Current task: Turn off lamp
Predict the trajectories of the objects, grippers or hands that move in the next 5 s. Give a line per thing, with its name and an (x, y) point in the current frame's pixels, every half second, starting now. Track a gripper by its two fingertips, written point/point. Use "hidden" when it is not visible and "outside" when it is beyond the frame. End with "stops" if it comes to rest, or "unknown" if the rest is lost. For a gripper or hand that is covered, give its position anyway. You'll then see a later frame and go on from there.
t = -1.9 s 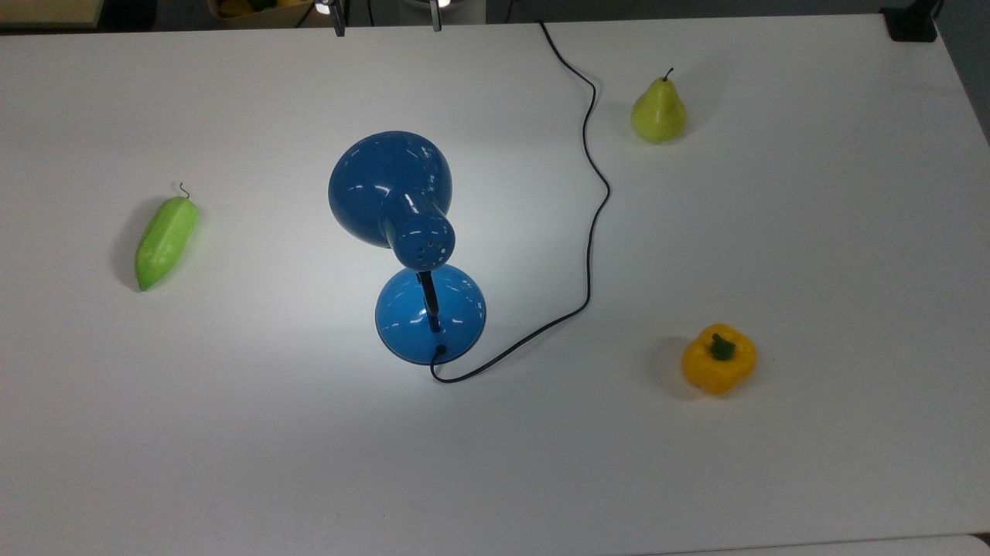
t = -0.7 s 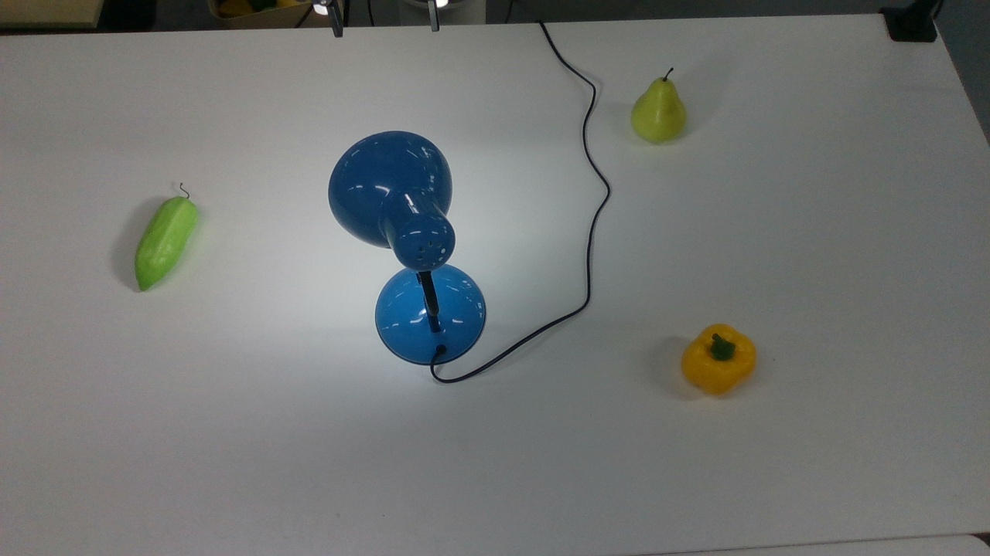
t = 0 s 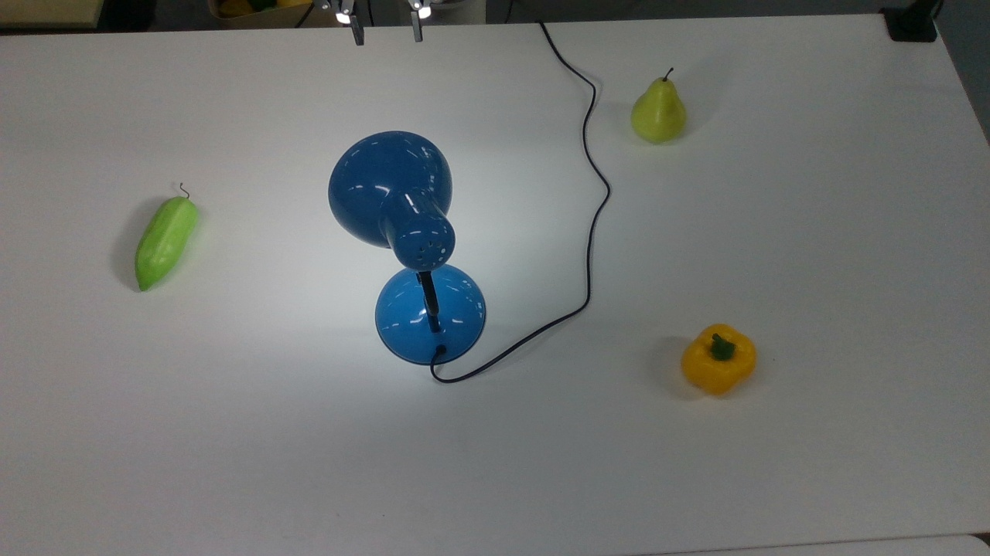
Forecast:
black two-finger robot gripper: (360, 43)/(419, 40) (377, 45)/(405, 43) (393, 48)/(403, 47) (400, 49)/(407, 49) (406, 40)/(414, 40) (417, 27)/(425, 27) (425, 74)/(432, 74) (429, 127)/(435, 126) (428, 183)/(435, 182) (422, 227)/(428, 226) (418, 258)/(424, 257)

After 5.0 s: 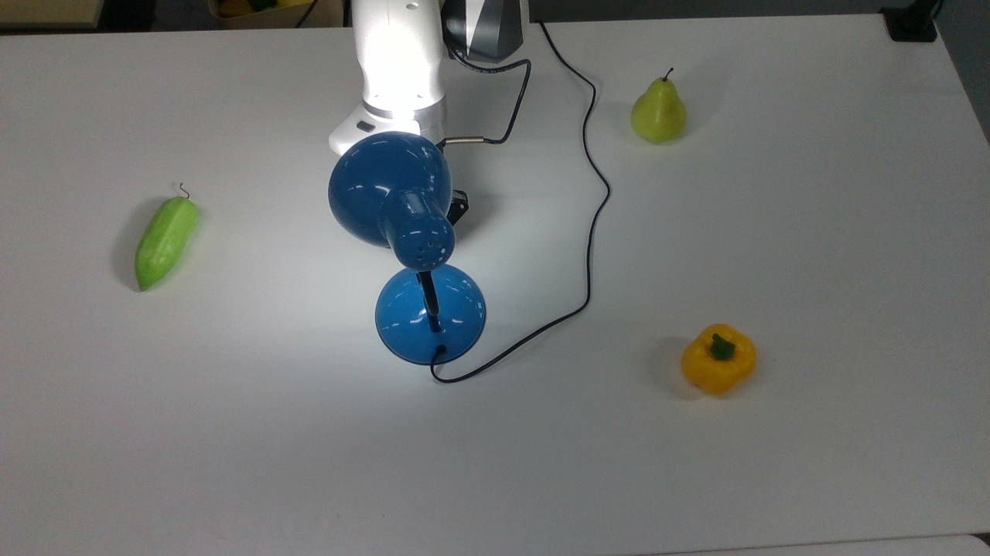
black two-finger robot gripper: (418, 258)/(424, 256) (418, 269)/(424, 268) (418, 272)/(424, 270) (418, 272)/(424, 270) (414, 262)/(422, 261) (402, 190)/(436, 186) (374, 95)/(441, 101) outside outside (353, 38)/(451, 36) (347, 43)/(444, 33)

